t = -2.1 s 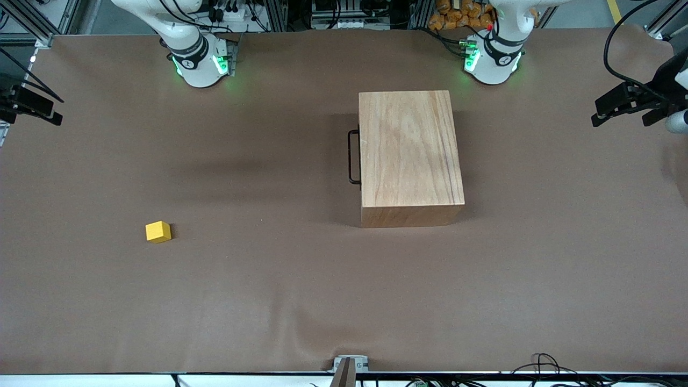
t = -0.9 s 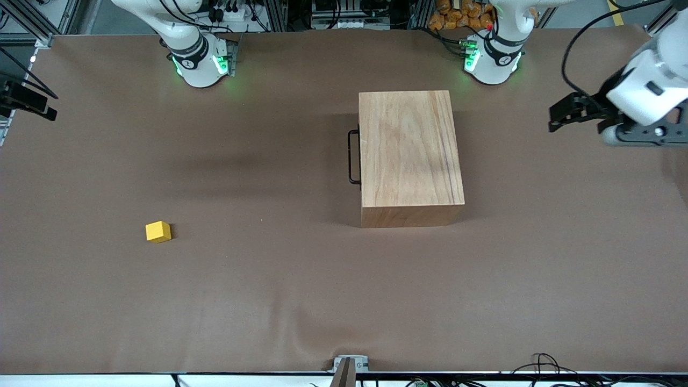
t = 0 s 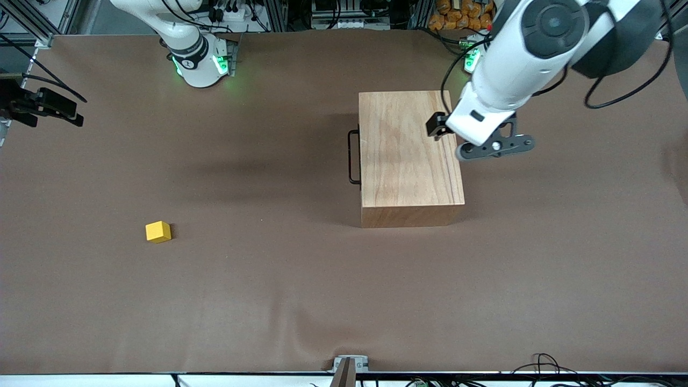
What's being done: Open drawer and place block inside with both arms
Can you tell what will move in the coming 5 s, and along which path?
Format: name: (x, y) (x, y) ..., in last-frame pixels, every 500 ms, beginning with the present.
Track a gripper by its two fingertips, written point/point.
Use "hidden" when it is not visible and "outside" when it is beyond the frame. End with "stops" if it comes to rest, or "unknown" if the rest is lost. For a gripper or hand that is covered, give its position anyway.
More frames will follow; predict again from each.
wooden drawer with black handle: (402, 157) (402, 157) (402, 157) (402, 157) (402, 157) (402, 157) (402, 157) (400, 157) (392, 157) (385, 157) (377, 157)
robot's left gripper: (435, 137)/(475, 131) (376, 148)/(412, 138) (330, 148)/(364, 139) (318, 146)/(349, 139) (321, 153)/(351, 147) (323, 156)/(352, 151) (323, 159)/(352, 154) (321, 163)/(349, 159) (309, 166)/(338, 164) (300, 163)/(329, 162) (297, 162)/(327, 161)
robot's right gripper: (39, 123)/(81, 123) (46, 131)/(87, 131) (58, 137)/(98, 136) (56, 141)/(96, 141) (63, 150)/(102, 150) (63, 151)/(100, 153) (57, 153)/(95, 154) (46, 147)/(85, 147) (46, 148)/(86, 147) (78, 170)/(114, 170) (109, 198)/(140, 198)

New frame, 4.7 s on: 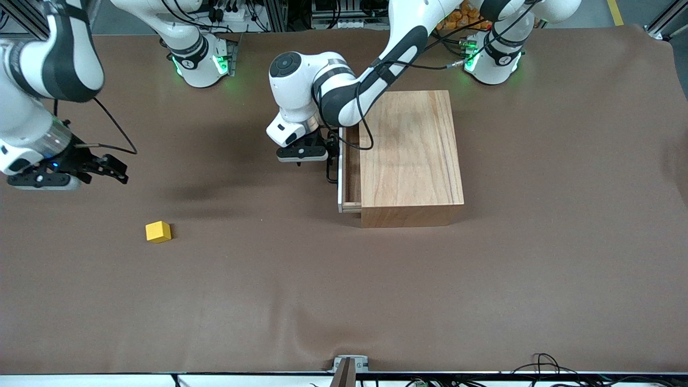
yellow block: (158, 232) (158, 232) (158, 232) (158, 232) (158, 232) (157, 233) (150, 239) (145, 240) (141, 240) (190, 218) (246, 195)
wooden drawer with black handle: (383, 157) (374, 157) (366, 157) (357, 157) (351, 157) stops
robot's left gripper: (299, 163)/(328, 162) (293, 161)/(323, 160) (283, 156)/(313, 156) (275, 153)/(305, 155) (268, 152)/(298, 155) (261, 147)/(291, 151) (261, 148)/(292, 151) (272, 148)/(307, 147) (316, 134)/(355, 131) (385, 123)/(429, 119) (463, 115)/(510, 116)
robot's right gripper: (91, 181)/(125, 181) (116, 205)/(147, 205) (131, 221)/(161, 220) (134, 231)/(163, 228) (138, 233)/(167, 228) (147, 235)/(165, 232) (144, 241)/(161, 237) (116, 248)/(135, 239) (128, 247)/(145, 232) (175, 229)/(184, 209) (247, 206)/(247, 185)

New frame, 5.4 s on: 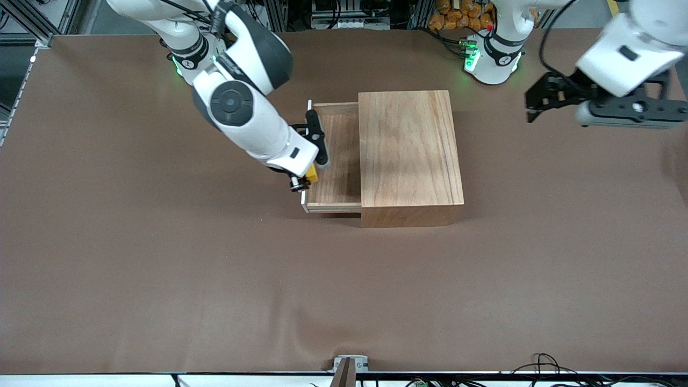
yellow block: (308, 173) (326, 165) (335, 161) stops
robot's left gripper: (528, 118)/(578, 121) (578, 124)/(626, 127) (578, 120)/(624, 121) (572, 123)/(616, 123) (574, 127)/(618, 128) (584, 128)/(627, 129) (587, 127)/(632, 129) (591, 128)/(637, 130) stops
robot's right gripper: (306, 183)/(302, 164) (328, 173)/(323, 156) (333, 168)/(330, 152) (341, 164)/(339, 148) (339, 169)/(335, 141) (304, 170)/(305, 138) (252, 182)/(261, 147) (174, 175)/(195, 140) (112, 166)/(142, 134) (53, 150)/(95, 127) (21, 122)/(66, 117)

